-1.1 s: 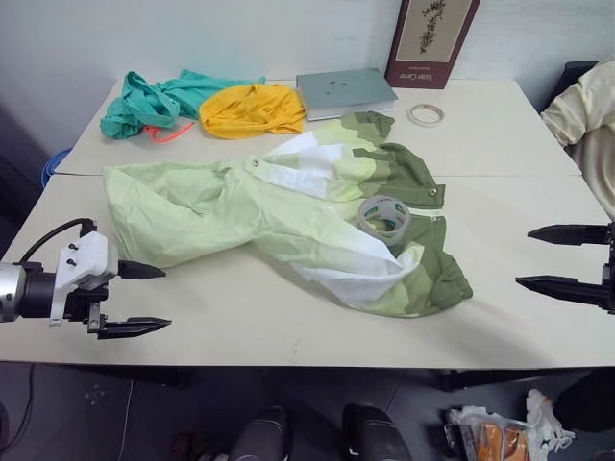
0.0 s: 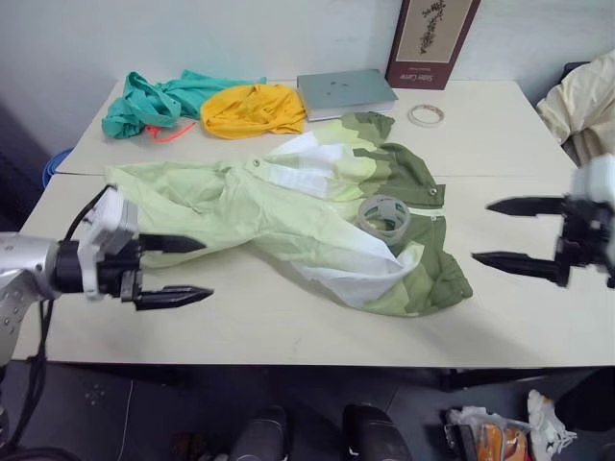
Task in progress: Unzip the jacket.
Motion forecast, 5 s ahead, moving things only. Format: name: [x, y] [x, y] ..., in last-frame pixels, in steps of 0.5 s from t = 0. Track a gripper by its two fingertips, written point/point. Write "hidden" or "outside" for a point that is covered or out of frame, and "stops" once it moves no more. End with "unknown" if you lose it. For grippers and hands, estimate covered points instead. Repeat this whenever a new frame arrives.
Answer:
green and white hooded jacket: [298, 213] [298, 213] [298, 213] [298, 213] [298, 213] [298, 213] [298, 213] [300, 213] [311, 230] [306, 230] [304, 232]
clear packing tape roll: [383, 220] [378, 217] [386, 208] [444, 209] [557, 245] [555, 252] [565, 256] [567, 257] [568, 265] [563, 261] [563, 261]
orange zipper pull tab: hidden hidden hidden hidden hidden hidden hidden [327, 222] [337, 237] stops
left gripper: [207, 246]/[214, 292] [281, 222]/[282, 275] [296, 227]/[294, 281] [302, 223]/[300, 278] [312, 220]/[309, 276] [295, 206]/[294, 257] [288, 214]/[281, 259] [269, 246]/[270, 251] [219, 303]/[219, 305] [267, 247]/[261, 273] [282, 246]/[274, 275]
right gripper: [484, 207]/[470, 255] [391, 192]/[391, 234] [385, 206]/[390, 232] [438, 213]/[441, 233] [550, 245]/[549, 265] [526, 213]/[506, 253] [428, 235]/[420, 275] [408, 272]/[407, 279] [406, 352]/[400, 361] [414, 311]/[404, 367] [427, 279]/[427, 324]

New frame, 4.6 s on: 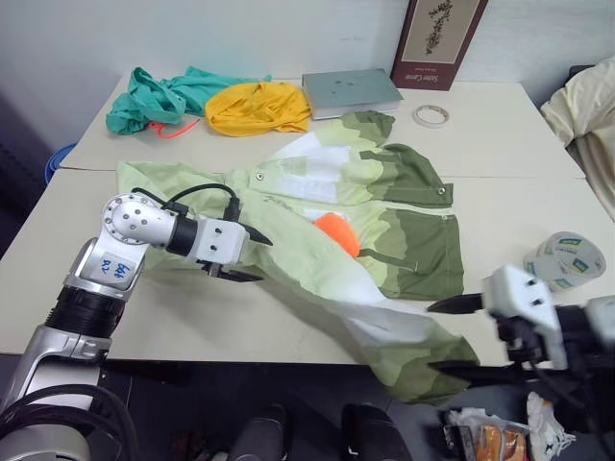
green and white hooded jacket: [306, 230] [304, 232] [300, 246] [295, 264] [291, 260] stops
orange zipper pull tab: [334, 236] [332, 236] [335, 254] [339, 279] [341, 279] [341, 280] [332, 280] [336, 279] [342, 279] [400, 251] [457, 224]
left gripper: [273, 245]/[264, 279] [285, 246]/[276, 274] [266, 278]/[260, 294] [237, 319]/[233, 329] [250, 295]/[241, 324] [279, 209]/[276, 242] [276, 231]/[270, 258] [271, 237]/[268, 264] [268, 242]/[266, 269] [270, 241]/[268, 272] [271, 241]/[270, 275]
right gripper: [426, 309]/[427, 365] [428, 272]/[427, 314] [439, 286]/[438, 310] [450, 321]/[450, 332] [426, 292]/[423, 318] [367, 239]/[358, 269] [344, 239]/[330, 261] [343, 254]/[331, 270] [346, 266]/[336, 277] [406, 238]/[395, 250] [466, 210]/[453, 223]

